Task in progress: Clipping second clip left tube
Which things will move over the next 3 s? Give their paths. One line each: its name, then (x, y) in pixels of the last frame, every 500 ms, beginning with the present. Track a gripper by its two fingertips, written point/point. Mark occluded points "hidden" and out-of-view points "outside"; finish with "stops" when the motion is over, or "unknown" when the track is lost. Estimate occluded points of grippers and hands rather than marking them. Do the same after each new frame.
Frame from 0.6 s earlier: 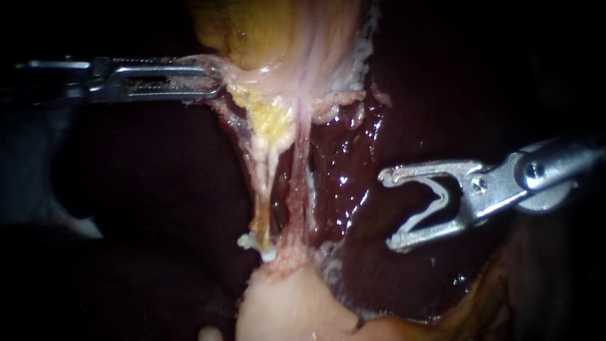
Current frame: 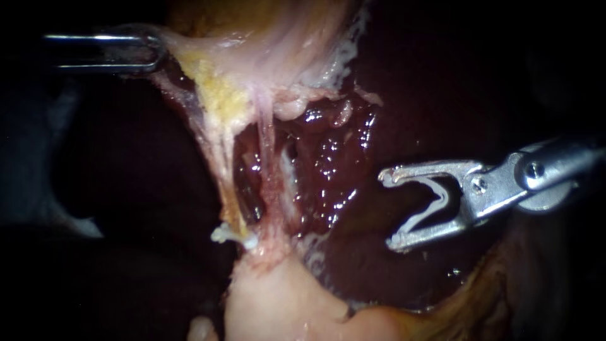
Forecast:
white surgical clip: (420, 207) (399, 225) (312, 228) (279, 221) (244, 225) (228, 253) (222, 273)
gallbladder with attached tubes: (256, 63) (256, 63) (259, 66) (259, 66) (261, 67) (260, 73) (259, 78)
left gripper: (163, 43)/(160, 64) (161, 46)/(158, 68) (167, 51)/(164, 73) (168, 52)/(165, 74) (171, 54)/(169, 75) stops
right gripper: (382, 176)/(389, 246) (361, 193)/(366, 262) (283, 206)/(277, 262) (250, 201)/(244, 253) (215, 206)/(210, 259) (195, 233)/(193, 290) (187, 252)/(186, 311)

